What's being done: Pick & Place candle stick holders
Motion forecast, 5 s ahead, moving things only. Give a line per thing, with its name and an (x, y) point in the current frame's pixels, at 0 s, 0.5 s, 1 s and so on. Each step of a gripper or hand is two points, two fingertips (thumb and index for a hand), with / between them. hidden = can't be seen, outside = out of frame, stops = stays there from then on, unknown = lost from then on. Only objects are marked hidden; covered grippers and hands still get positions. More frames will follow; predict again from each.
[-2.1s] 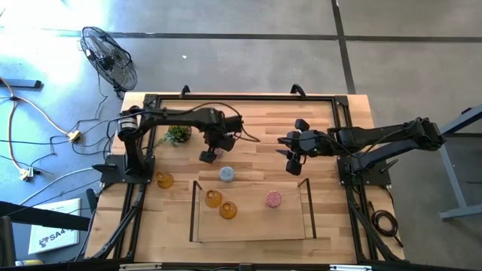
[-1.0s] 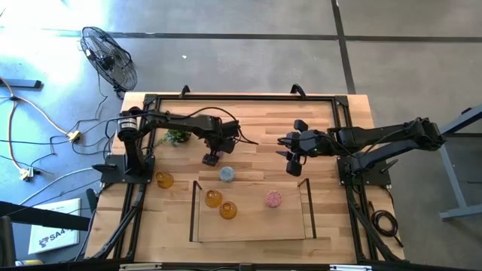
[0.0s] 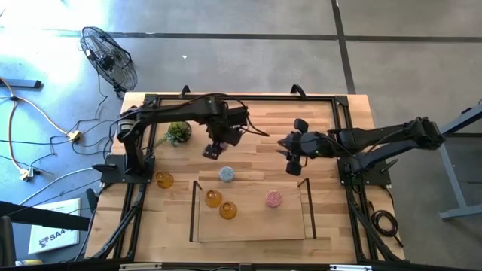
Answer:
purple patterned candle tin: (224, 145) (237, 175) (249, 196) (252, 204) stops
robot's left gripper: (224, 139)/(219, 151) (247, 167)/(238, 180) (254, 198)/(243, 211) (260, 203)/(250, 216) (261, 204)/(251, 216) (260, 204)/(250, 216) (262, 199)/(250, 216) (259, 192)/(247, 209) (230, 163)/(225, 186) (210, 177)/(204, 203) (167, 179)/(167, 202)
robot's right gripper: (275, 151)/(277, 143) (295, 152)/(298, 144) (295, 170)/(297, 162) (292, 190)/(294, 181) (294, 194)/(295, 185) stops

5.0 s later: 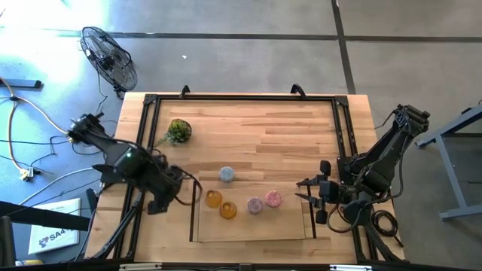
amber glass candle holder: hidden hidden (164, 180) (164, 180) (164, 180) (167, 181) (174, 183) (181, 185) (182, 184) (182, 184) hidden
robot's left gripper: (167, 179)/(167, 202) (153, 165)/(160, 184) (159, 167)/(168, 184) (153, 166)/(162, 182) (154, 165)/(163, 182) (157, 171)/(164, 185) (163, 180)/(166, 188) (166, 175)/(168, 181) (170, 172)/(174, 180) (176, 171)/(182, 185) (176, 168)/(181, 183)
robot's right gripper: (295, 193)/(296, 185) (295, 192)/(296, 183) (293, 189)/(294, 180) (290, 188)/(291, 180) (290, 188)/(291, 180) (290, 189)/(291, 181) (289, 191)/(290, 183) (289, 192)/(290, 183) (287, 197)/(287, 188) stops

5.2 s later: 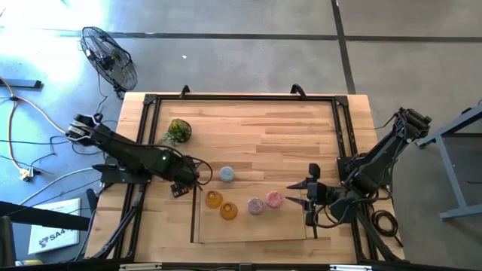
amber glass candle holder: hidden hidden hidden (185, 177) (186, 177) (193, 181) (211, 205) (213, 213) (215, 221) stops
robot's left gripper: (176, 166)/(181, 181) (173, 167)/(178, 182) (176, 170)/(180, 184) (178, 171)/(180, 177) (175, 169)/(177, 177) (190, 171)/(192, 180) (217, 200)/(215, 210) (228, 215)/(226, 225) (221, 220)/(220, 230) (222, 223)/(221, 233) (221, 217)/(220, 227)
robot's right gripper: (286, 197)/(287, 188) (286, 198)/(286, 190) (286, 198)/(286, 189) (286, 198)/(286, 190) (286, 198)/(286, 190) (286, 199)/(286, 190) (286, 199)/(287, 190) (288, 204)/(288, 195) (291, 207)/(291, 198) stops

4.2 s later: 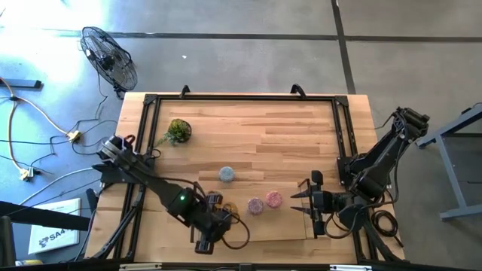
robot's left gripper: (223, 224)/(221, 234) (221, 219)/(220, 228) (221, 217)/(220, 227) (224, 216)/(222, 231) (224, 211)/(219, 235) (227, 149)/(228, 171) (226, 150)/(230, 168) (228, 162)/(224, 180) (231, 165)/(227, 182) stops

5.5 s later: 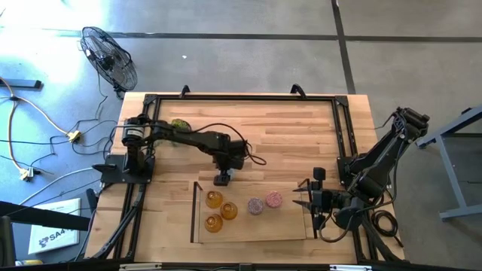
blue patterned candle tin: (227, 172) (230, 166) (247, 193) (251, 203) (255, 213) (259, 224) stops
robot's left gripper: (231, 169)/(228, 181) (234, 163)/(230, 176) (257, 188)/(247, 202) (260, 227)/(248, 240) (260, 228)/(251, 242) (266, 217)/(257, 232) (267, 215)/(257, 232) (276, 202)/(264, 220) (259, 179)/(246, 196) (271, 180)/(265, 183) (303, 156)/(303, 157)
robot's right gripper: (293, 200)/(293, 192) (298, 198)/(299, 189) (305, 197)/(307, 189) (304, 207)/(305, 198) (300, 221)/(300, 212) (300, 230)/(299, 220) (300, 230)/(299, 220) (301, 221)/(301, 211) (320, 196)/(319, 187) (321, 178)/(321, 170) (323, 175)/(323, 167)

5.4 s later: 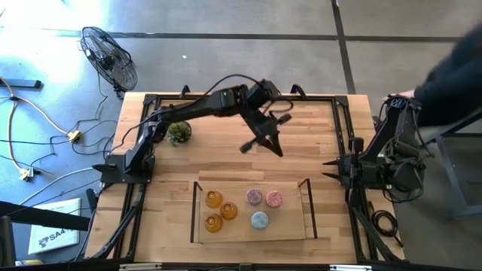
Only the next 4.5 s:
human hand: (389, 96)/(384, 99) (351, 66)/(353, 73) (301, 31)/(304, 36) outside outside outside outside outside outside outside
robot's left gripper: (283, 157)/(283, 157) (253, 151)/(253, 151) (219, 119)/(219, 119) (182, 127)/(182, 127) (182, 144)/(182, 144) (189, 153)/(189, 153) (191, 153)/(191, 153) (194, 154)/(194, 154) (194, 149)/(194, 149) (193, 143)/(193, 143)
robot's right gripper: (323, 173)/(323, 165) (340, 139)/(340, 131) (334, 142)/(335, 135) (329, 150)/(329, 143) (321, 164)/(321, 157) (312, 165)/(313, 159) (309, 158)/(311, 153) (307, 165)/(308, 159) (304, 161)/(305, 155) (301, 152)/(302, 146)

